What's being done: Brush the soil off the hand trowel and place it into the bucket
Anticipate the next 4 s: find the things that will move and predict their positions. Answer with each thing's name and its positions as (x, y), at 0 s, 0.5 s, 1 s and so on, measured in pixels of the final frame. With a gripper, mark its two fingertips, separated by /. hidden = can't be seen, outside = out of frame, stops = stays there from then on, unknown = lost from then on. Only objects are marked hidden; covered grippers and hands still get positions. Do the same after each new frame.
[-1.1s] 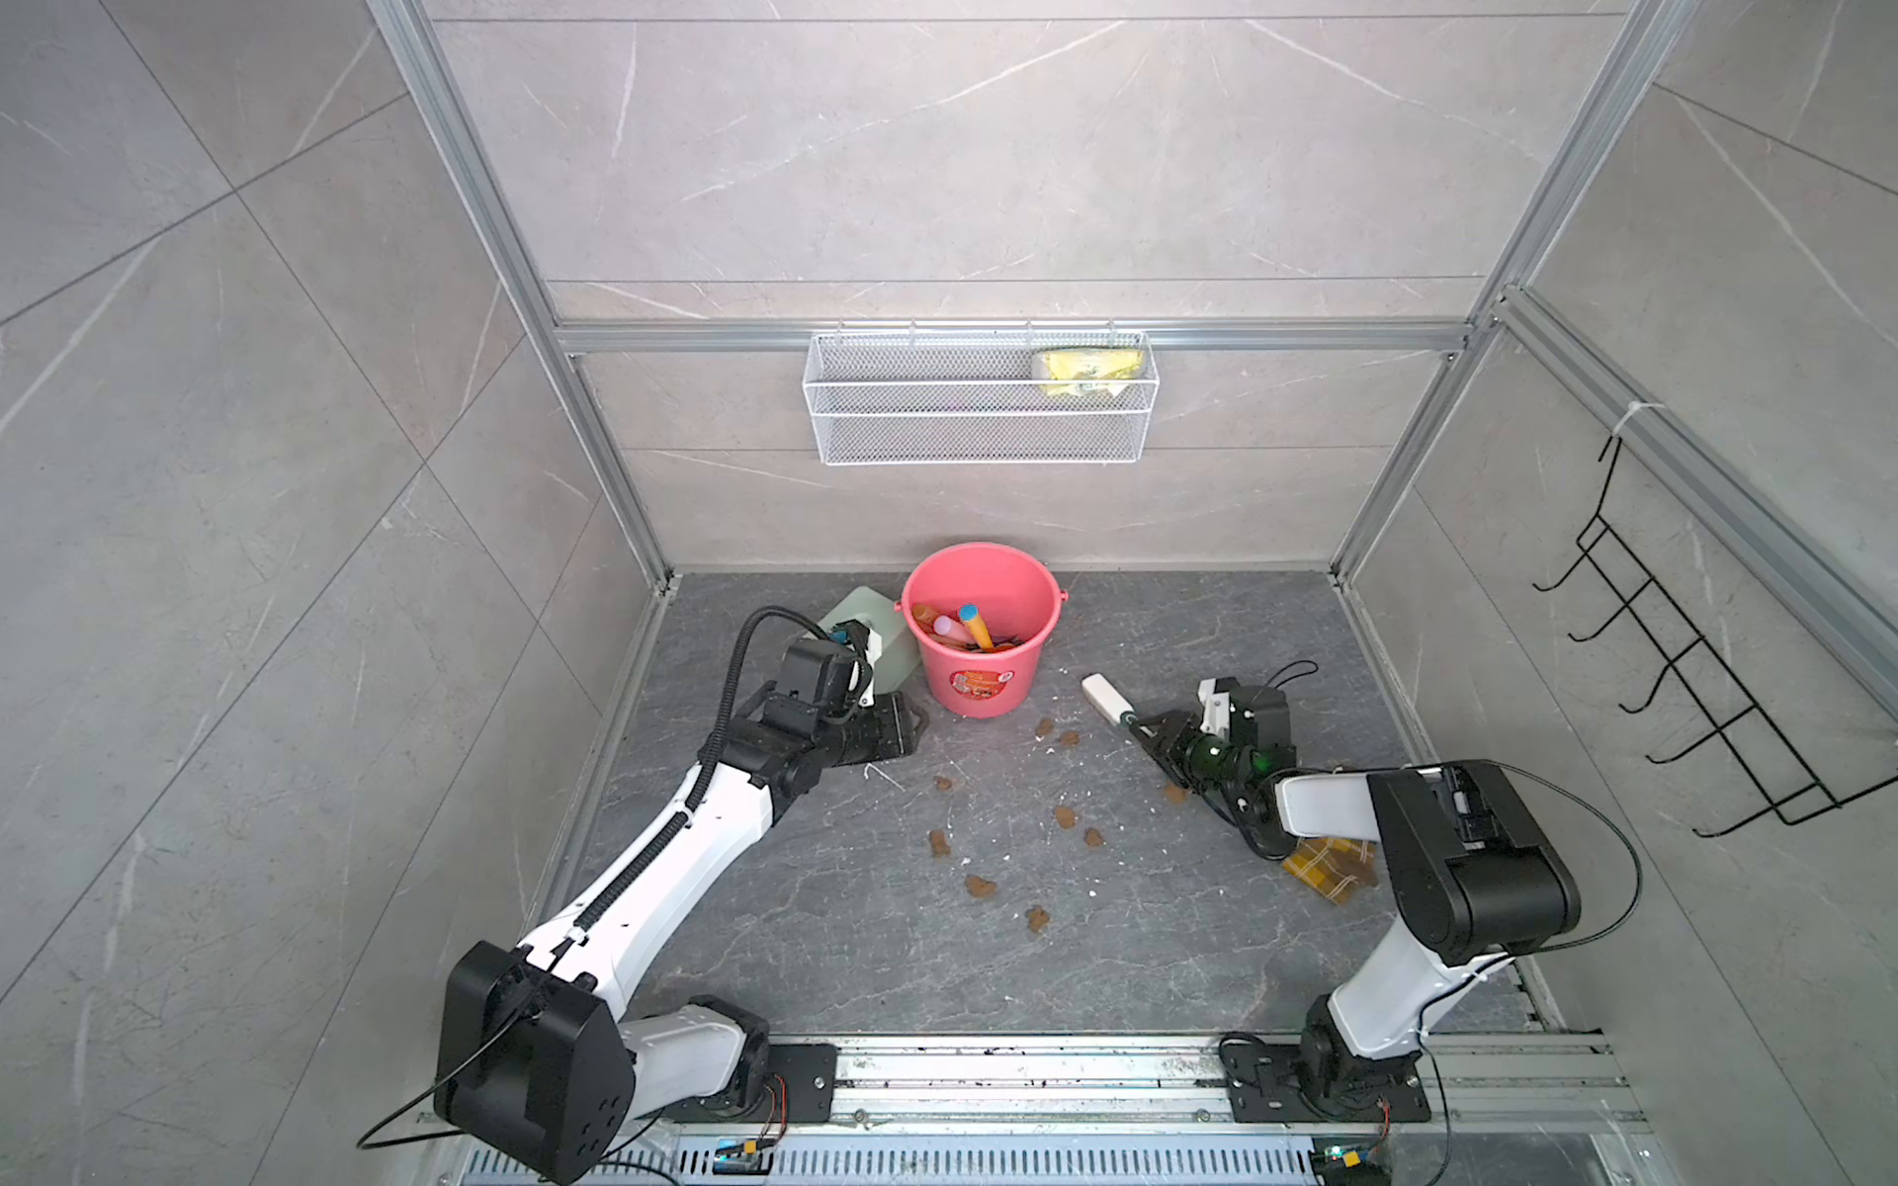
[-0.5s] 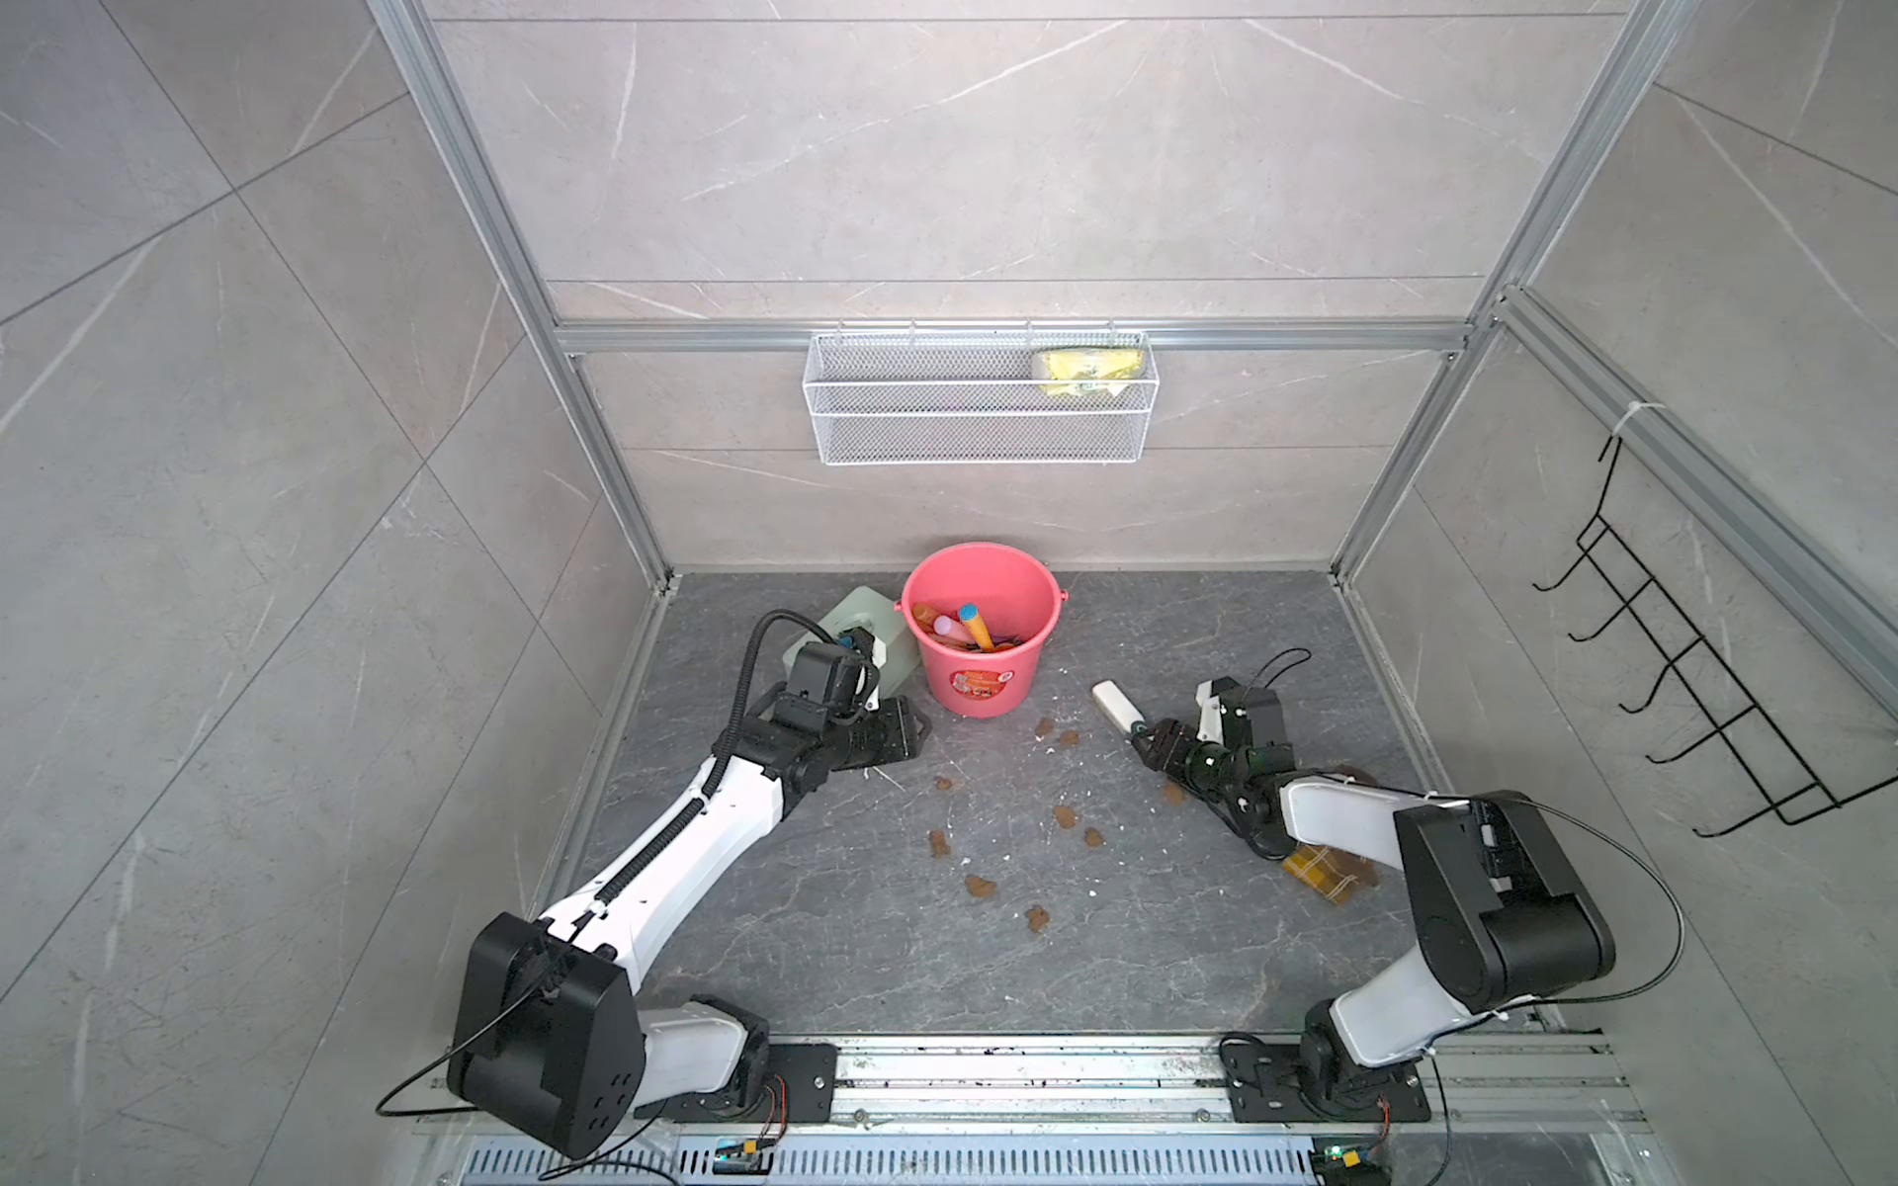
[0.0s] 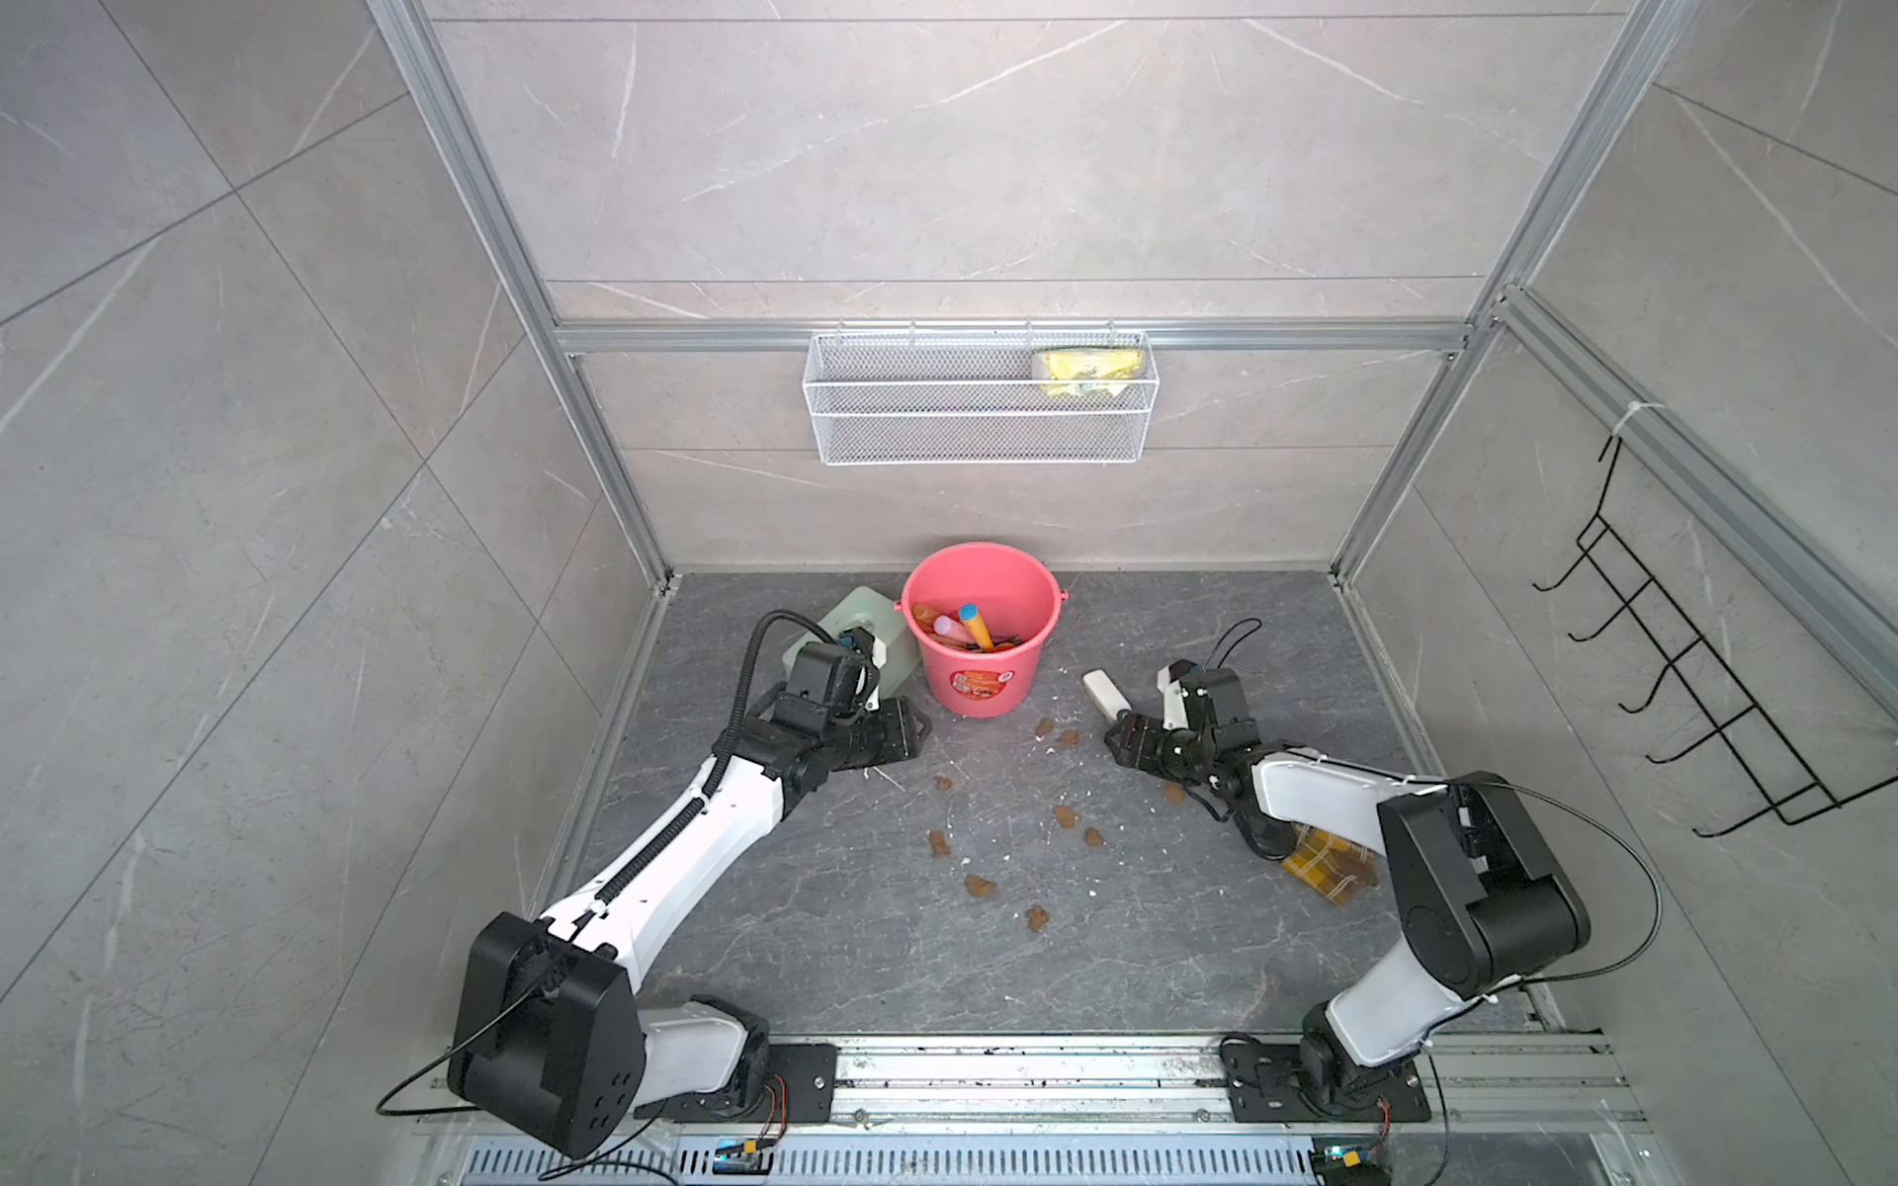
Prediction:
amber jar: (1326, 863) (1326, 863) (1326, 863) (1326, 863) (1326, 863) (1352, 804) stops
robot's left gripper: (899, 731)/(929, 725) (899, 733)/(929, 727) (896, 733)/(926, 727) (788, 733)/(853, 721) (691, 723)/(770, 702) (710, 750)/(783, 740) stops
robot's right gripper: (1107, 739)/(1146, 750) (1107, 756)/(1155, 756) (1111, 750)/(1164, 747) (1157, 693)/(1222, 689) (1228, 684)/(1312, 689) (1196, 723)/(1272, 721) stops

